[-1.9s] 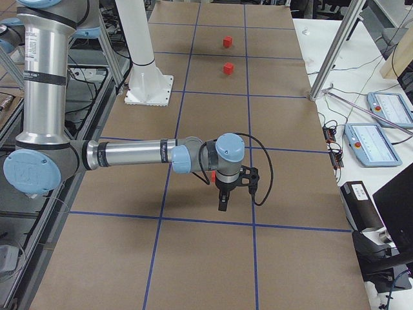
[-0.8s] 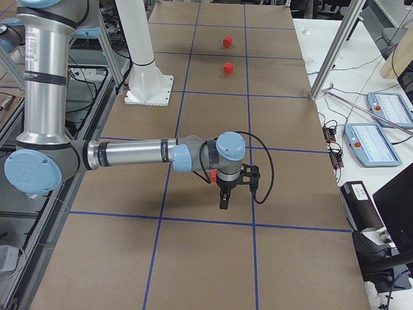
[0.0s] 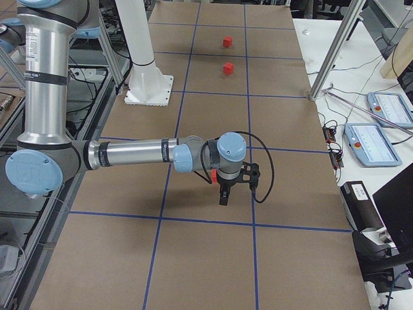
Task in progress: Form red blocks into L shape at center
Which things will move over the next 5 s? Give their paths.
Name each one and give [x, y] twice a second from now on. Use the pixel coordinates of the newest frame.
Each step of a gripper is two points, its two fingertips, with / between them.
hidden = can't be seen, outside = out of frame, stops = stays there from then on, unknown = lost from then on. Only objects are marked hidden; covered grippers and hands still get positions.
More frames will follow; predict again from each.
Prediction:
red block: [216, 176] [216, 176] [216, 176] [216, 176] [216, 176] [216, 176] [224, 153] [230, 126] [231, 107] [232, 89] [230, 88]
robot's right gripper: [226, 180]/[223, 201] [225, 171]/[224, 192] [222, 162]/[222, 181] [222, 164]/[222, 181] [220, 163]/[220, 180] [218, 168]/[219, 181] [223, 157]/[223, 166] [232, 108]/[231, 115] [236, 84]/[236, 91] [234, 83]/[234, 89] [232, 85]/[231, 90]

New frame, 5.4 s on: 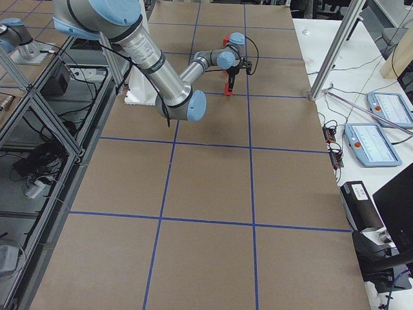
robot's left gripper: outside outside outside outside [232, 8]/[231, 11] [231, 35]/[227, 41] [228, 56]/[223, 62] [230, 59]/[226, 66] [231, 61]/[227, 68] [230, 64]/[227, 69] [234, 66]/[232, 71]
robot's right gripper: [230, 85]/[230, 91] [228, 87]/[228, 92] [228, 86]/[228, 93] [232, 80]/[231, 90] [236, 90]/[235, 103] [238, 108]/[236, 122] [238, 113]/[236, 127] stops

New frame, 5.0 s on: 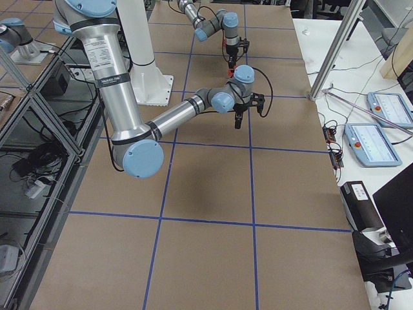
robot's left gripper: [234, 66]/[232, 71] [242, 76]/[242, 81] [245, 84]/[245, 89] [242, 87]/[242, 92] [242, 86]/[242, 92] [241, 86]/[241, 91] [240, 85]/[240, 91] [239, 85]/[239, 90] [237, 85]/[237, 90] stops

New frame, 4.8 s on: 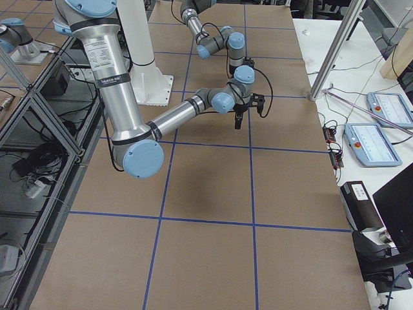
robot's left gripper: [236, 85]/[236, 91] [235, 86]/[235, 91] [235, 86]/[235, 92] [235, 86]/[235, 92] [234, 86]/[234, 92] [233, 86]/[233, 93] [233, 83]/[232, 92] [230, 73]/[229, 81] [237, 45]/[234, 52] [245, 27]/[242, 34] [240, 27]/[236, 33]

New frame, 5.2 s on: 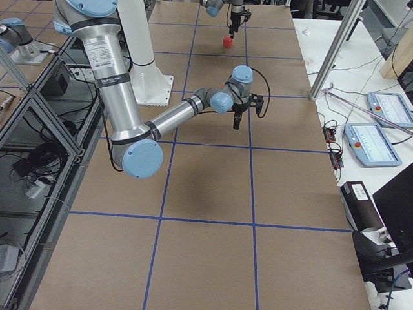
red block: [227, 42] [227, 42] [227, 42] [227, 42] [229, 47] [231, 61] hidden hidden hidden hidden hidden
robot's left gripper: [237, 31]/[232, 36] [233, 35]/[228, 41] [232, 37]/[227, 42] [231, 39]/[228, 42] [233, 39]/[234, 43] [229, 57]/[234, 61] [235, 70]/[242, 72] [234, 73]/[242, 74] [231, 76]/[239, 77] stops

